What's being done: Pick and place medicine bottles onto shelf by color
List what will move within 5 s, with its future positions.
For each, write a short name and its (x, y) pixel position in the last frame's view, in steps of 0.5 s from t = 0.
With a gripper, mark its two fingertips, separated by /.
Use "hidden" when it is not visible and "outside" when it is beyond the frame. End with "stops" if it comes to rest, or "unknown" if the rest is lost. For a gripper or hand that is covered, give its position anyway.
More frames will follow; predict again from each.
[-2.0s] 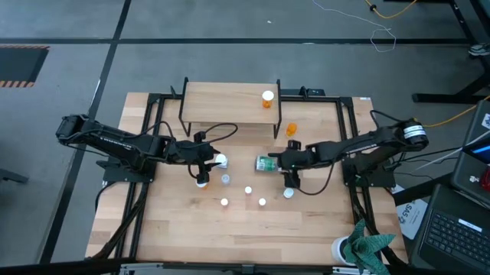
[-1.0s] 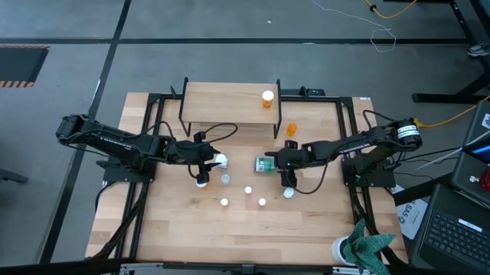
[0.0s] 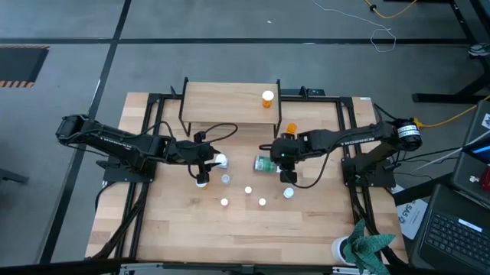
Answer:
green-labelled bottle with white cap: (267, 164) (267, 167) (267, 164) (269, 165) (284, 165) (299, 166) (310, 179) (329, 193) stops
robot's right gripper: (278, 165)/(278, 160) (279, 172)/(281, 157) (278, 176)/(280, 161) (277, 176)/(279, 165) (285, 171)/(286, 161) (312, 176)/(315, 166) (319, 188)/(324, 179) (336, 206)/(343, 196) (339, 208)/(347, 197) (326, 195)/(333, 184) (297, 188)/(299, 175)

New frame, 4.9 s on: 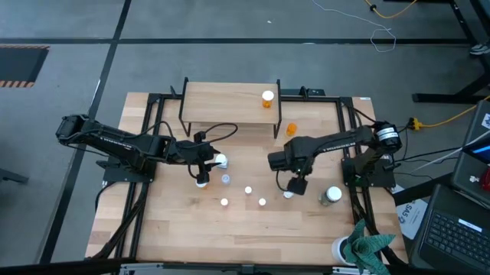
small white medicine bottle: (288, 193) hidden hidden hidden hidden hidden (269, 108) (269, 110) stops
robot's right gripper: (301, 185)/(305, 173) (289, 193)/(289, 179) (290, 200)/(289, 186) (289, 197)/(288, 189) (281, 169)/(280, 162) (264, 92)/(265, 84) (271, 109)/(272, 102) (270, 116)/(270, 109) (271, 117)/(271, 105) (284, 113)/(286, 98) (295, 117)/(301, 104)

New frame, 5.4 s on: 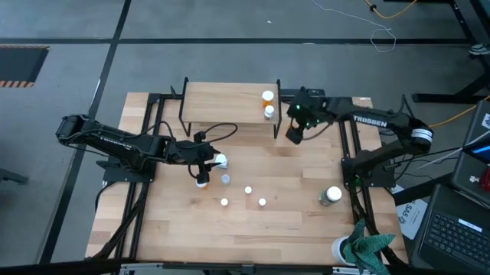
orange pill bottle: (291, 130) (291, 130) (291, 130) (289, 135) (287, 152) (285, 172) (281, 178) (277, 177) stops
robot's right gripper: (289, 132)/(296, 121) (290, 132)/(298, 122) (288, 133)/(295, 123) (287, 136)/(291, 130) (287, 155)/(290, 150) (284, 175)/(287, 171) (281, 175)/(285, 169) (276, 177)/(280, 169) (271, 174)/(277, 165) (272, 177)/(279, 171) (281, 180)/(286, 172)

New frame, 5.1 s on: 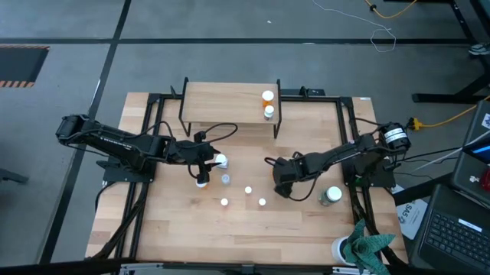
orange pill bottle: (278, 175) hidden (299, 167) (316, 171) (328, 178) stops
robot's right gripper: (281, 180)/(286, 172) (286, 181)/(289, 173) (296, 174)/(299, 165) (317, 177)/(320, 169) (330, 184)/(333, 176) (330, 186)/(333, 178) (328, 186)/(330, 178) (324, 184)/(327, 174) (318, 183)/(321, 173) (322, 185)/(325, 175) (318, 182)/(322, 172)

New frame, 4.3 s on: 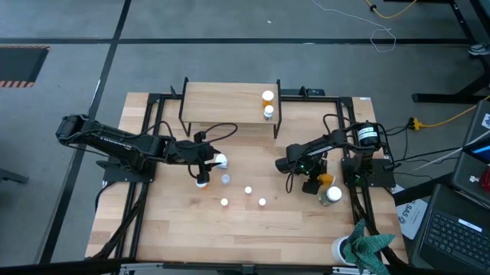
green-labelled bottle with white cap: (330, 196) (330, 196) (332, 196) (334, 198) (336, 200) (336, 203) (337, 207) stops
orange pill bottle: (326, 180) (326, 180) (327, 181) (328, 182) (329, 184) (331, 186) (333, 188) (332, 190) (329, 193) (325, 195) (324, 196)
robot's right gripper: (323, 184)/(326, 174) (319, 183)/(323, 173) (323, 184)/(327, 174) (326, 188)/(331, 178) (328, 188)/(332, 181) (328, 189)/(332, 183) (332, 196)/(337, 191) (331, 198)/(335, 192) (327, 199)/(333, 192) (331, 189)/(337, 180) (327, 177)/(335, 168)

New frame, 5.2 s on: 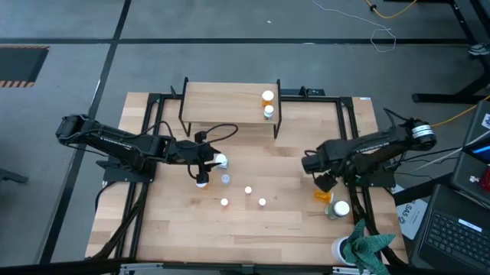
orange pill bottle: (324, 196) hidden (299, 183) (289, 173) (268, 156) (253, 144) (242, 140) (234, 137) stops
robot's left gripper: (221, 153)/(222, 163) (221, 153)/(222, 163) (221, 153)/(222, 163) (221, 153)/(222, 163) (221, 153)/(222, 163) (225, 152)/(227, 161) (226, 143)/(230, 150) (214, 139)/(222, 144) (218, 150)/(224, 156) (219, 157)/(225, 163) (218, 160)/(224, 165)
robot's right gripper: (336, 184)/(345, 176) (335, 200)/(343, 191) (308, 184)/(316, 177) (302, 178)/(309, 171) (290, 161)/(298, 155) (280, 163)/(287, 156) stops

